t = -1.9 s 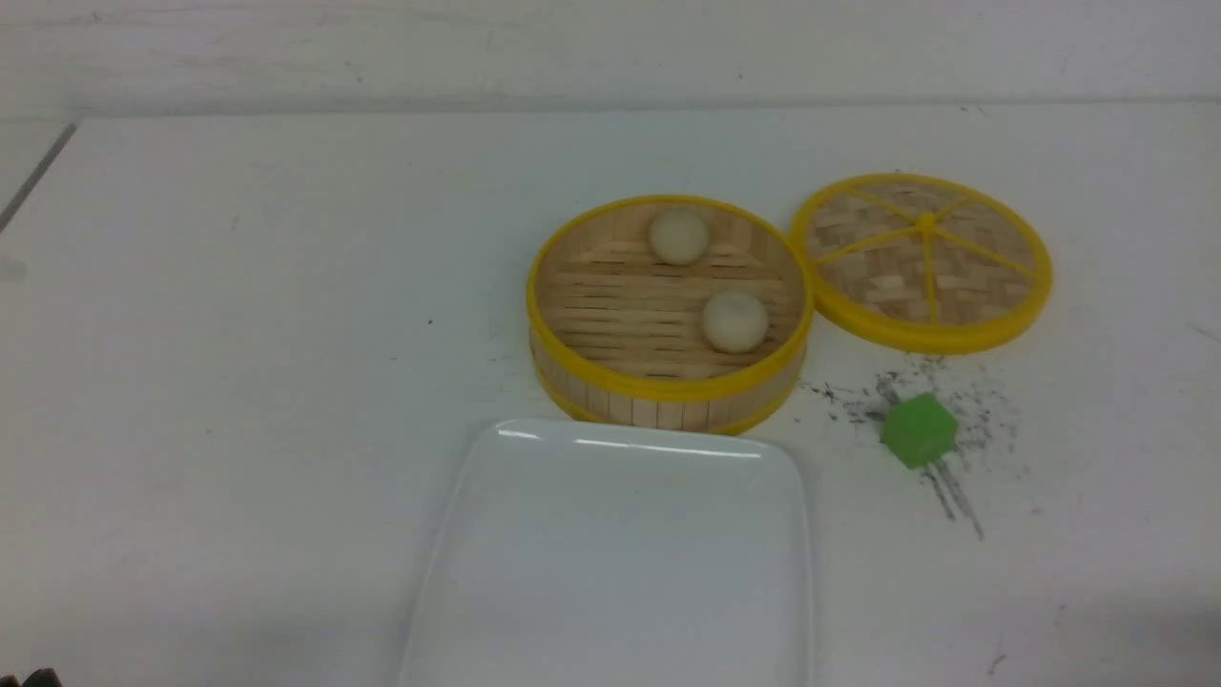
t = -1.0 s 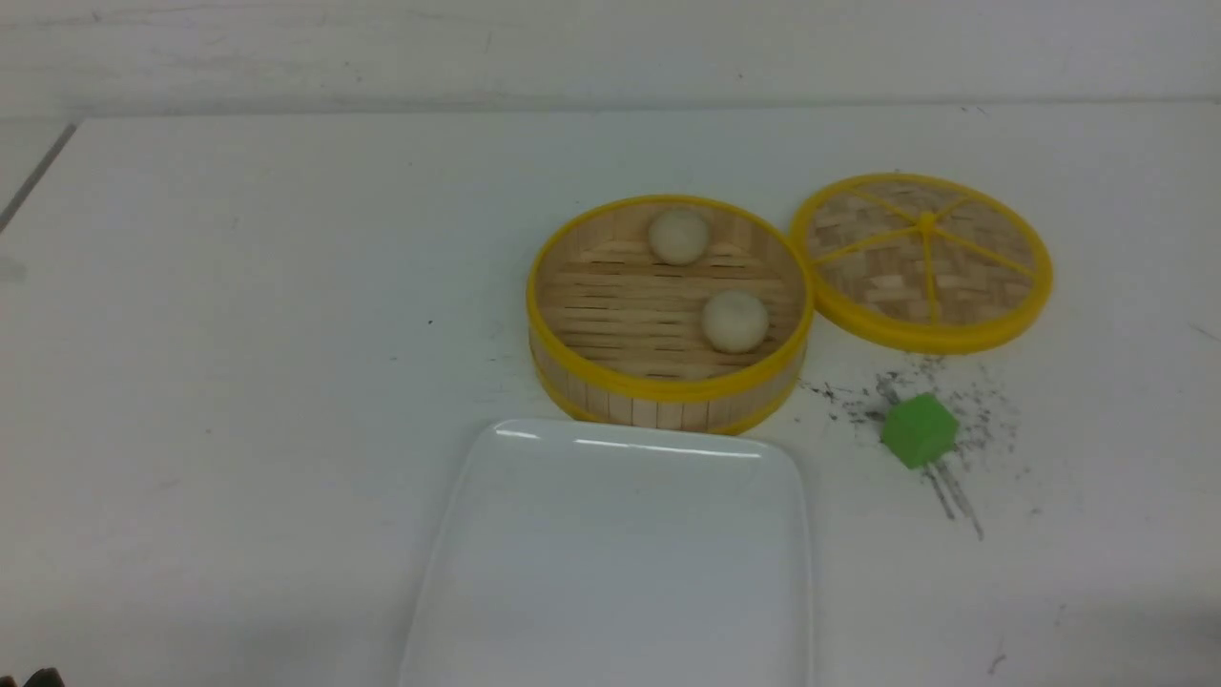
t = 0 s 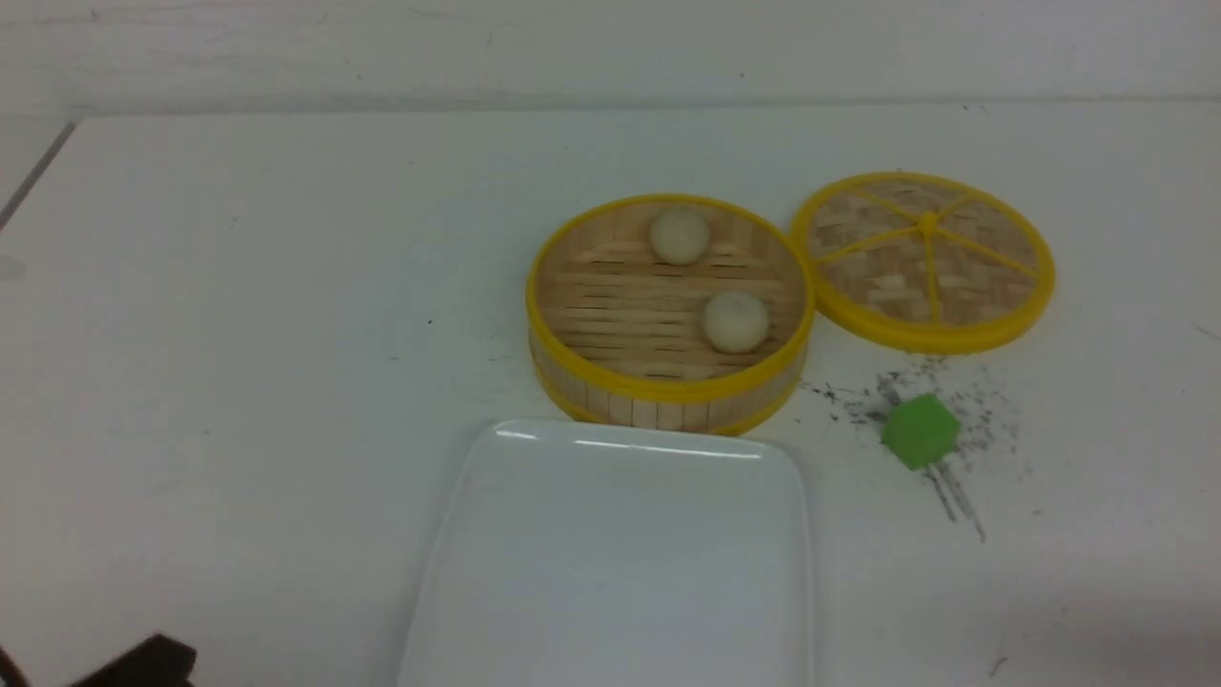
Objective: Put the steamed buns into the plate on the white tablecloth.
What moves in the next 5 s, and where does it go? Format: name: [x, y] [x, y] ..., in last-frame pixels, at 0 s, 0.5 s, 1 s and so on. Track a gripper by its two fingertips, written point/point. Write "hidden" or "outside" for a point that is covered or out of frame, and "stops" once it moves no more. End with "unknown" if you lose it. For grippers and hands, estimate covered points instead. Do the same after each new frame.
white steamed bun: [735, 321] [735, 321] [735, 321] [735, 321] hidden hidden [747, 389] [719, 587] [729, 626] stops
robot's left gripper: outside/[160, 661] [161, 675]/[162, 675] [138, 608]/[138, 608] [133, 610]/[138, 608] [128, 588]/[138, 584] [125, 589]/[140, 582] [117, 590]/[136, 582] [105, 562]/[126, 554] [216, 366]/[251, 352] [596, 245]/[656, 242] [637, 220]/[690, 213]
robot's right gripper: outside outside [869, 424]/[880, 422] [712, 305]/[757, 290] [707, 338]/[738, 325] [741, 267]/[743, 266] [802, 315]/[805, 314] [704, 569]/[731, 553] [873, 451]/[914, 418] [1191, 554]/[1191, 554] [1179, 547]/[1179, 547]

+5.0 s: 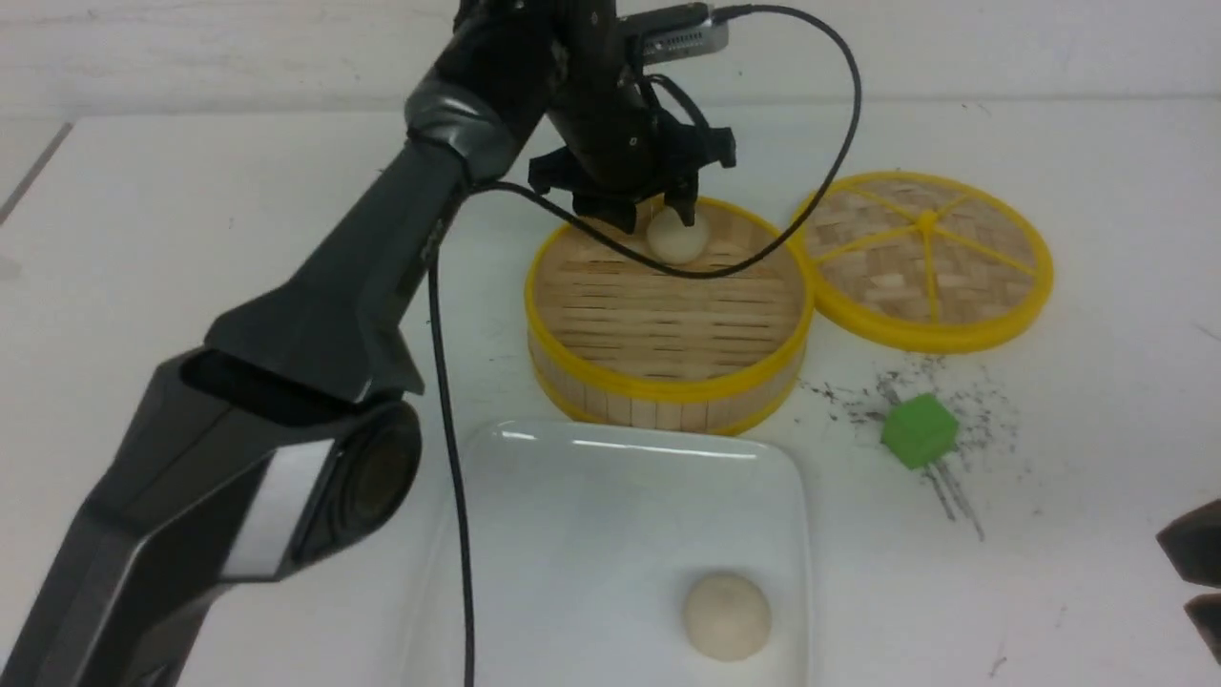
white steamed bun: [677, 235] [677, 235] [679, 242] [672, 86] [631, 318] [589, 550] [610, 569] [591, 588] stops
robot's left gripper: [637, 220]/[690, 213] [651, 247]/[701, 237] [677, 261]/[681, 261] [665, 88]/[668, 88] [629, 131]/[634, 130] [582, 551]/[590, 553] [571, 551]/[631, 562] [548, 459]/[592, 467] [551, 444]/[551, 445] [556, 434]/[556, 434] [558, 428]/[561, 429]
robot's right gripper: [1179, 547]/[1179, 547] [1157, 537]/[1158, 537] [1146, 544]/[1148, 543] [1145, 545]/[1147, 544] [1137, 509]/[1140, 507] [1125, 498]/[1129, 495] [1170, 441]/[1175, 437] outside outside [1193, 540]/[1195, 538] [1191, 542]/[1195, 538]

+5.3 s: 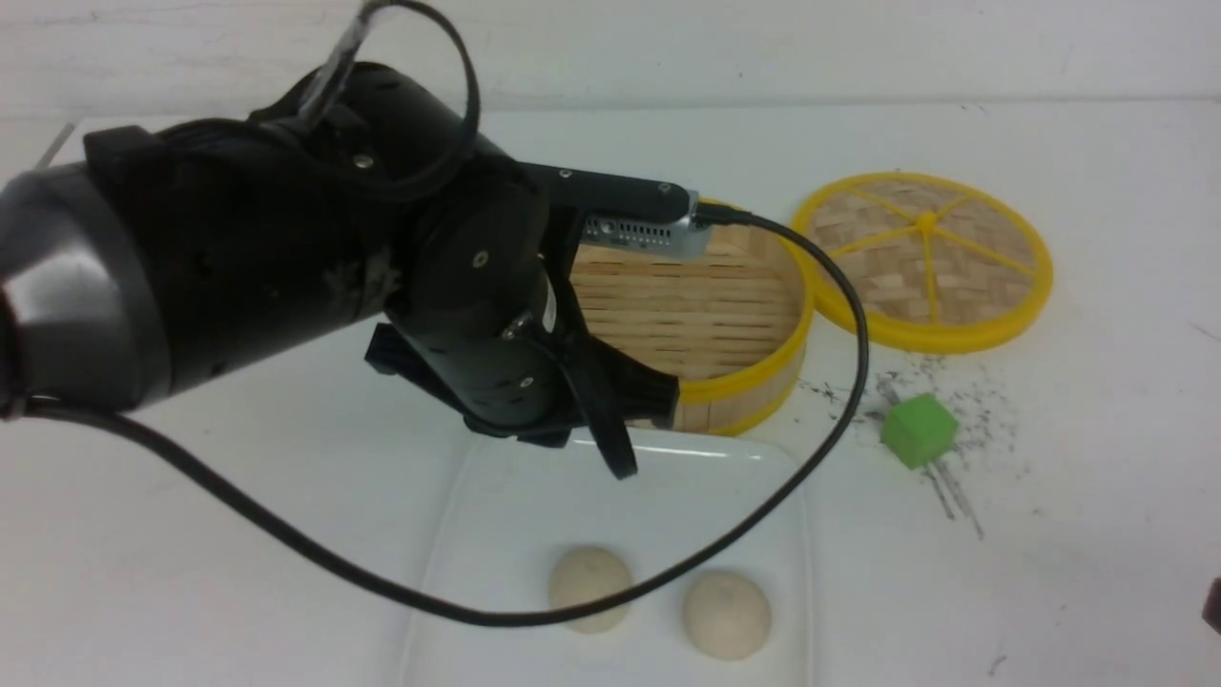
robot's left gripper: [553, 421]/[557, 422] [476, 352]/[483, 354] [117, 278]/[128, 279] outside [276, 549]/[277, 549] [291, 527]/[294, 528] [178, 608]/[183, 609] [70, 678]/[78, 677] outside outside outside
robot's right gripper: [1213, 600]/[1218, 596] outside outside outside outside outside outside stops

